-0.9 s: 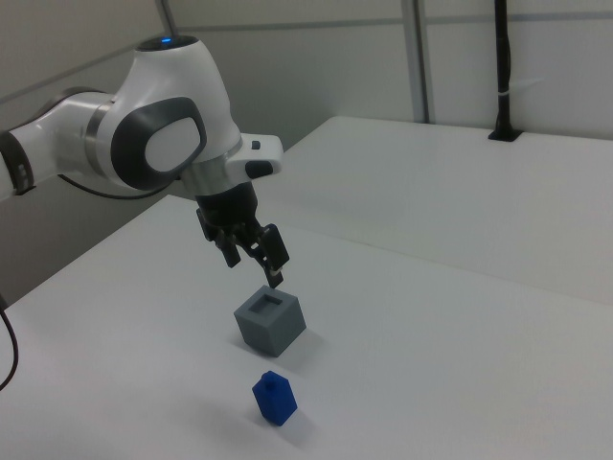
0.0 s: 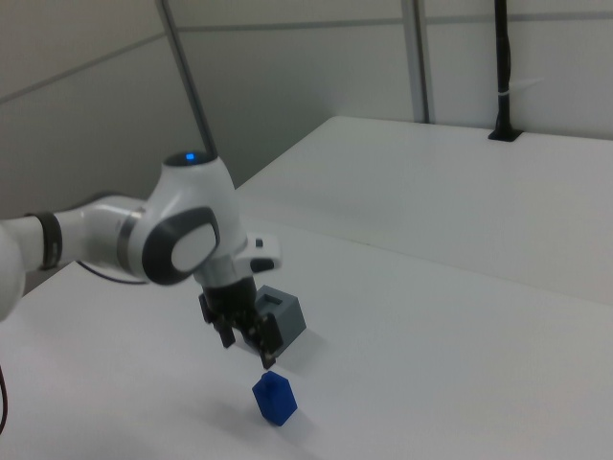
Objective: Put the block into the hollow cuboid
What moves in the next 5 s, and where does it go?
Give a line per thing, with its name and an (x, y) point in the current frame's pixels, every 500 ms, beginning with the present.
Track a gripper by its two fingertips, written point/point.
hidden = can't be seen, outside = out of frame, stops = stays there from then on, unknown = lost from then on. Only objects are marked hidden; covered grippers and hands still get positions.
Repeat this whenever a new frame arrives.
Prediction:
blue block: (275, 399) (275, 399) (276, 375) (276, 342) (273, 296) (268, 287) (263, 288) (260, 293) stops
gripper: (269, 365)/(233, 346) (291, 396)/(255, 380) (286, 395)/(267, 386) (287, 328)/(267, 319) (284, 283)/(264, 276) (273, 280)/(255, 273) (267, 286)/(252, 277) (266, 291)/(251, 282) stops

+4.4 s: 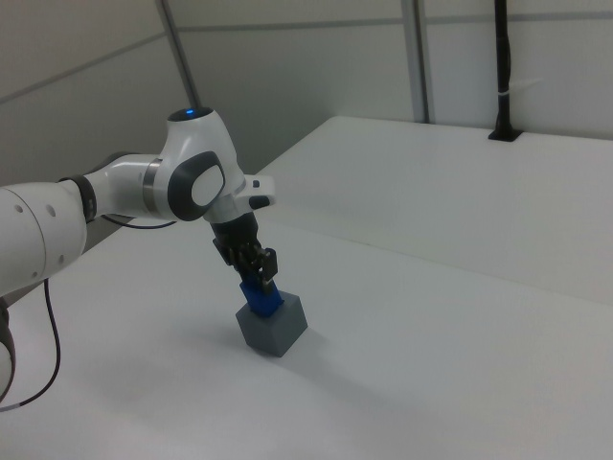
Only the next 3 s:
gripper: (268, 290)/(251, 283) (269, 291)/(252, 284) (272, 294)/(254, 287) (277, 274)/(244, 262) (259, 261)/(223, 239) (263, 280)/(227, 256) (279, 276)/(236, 257)

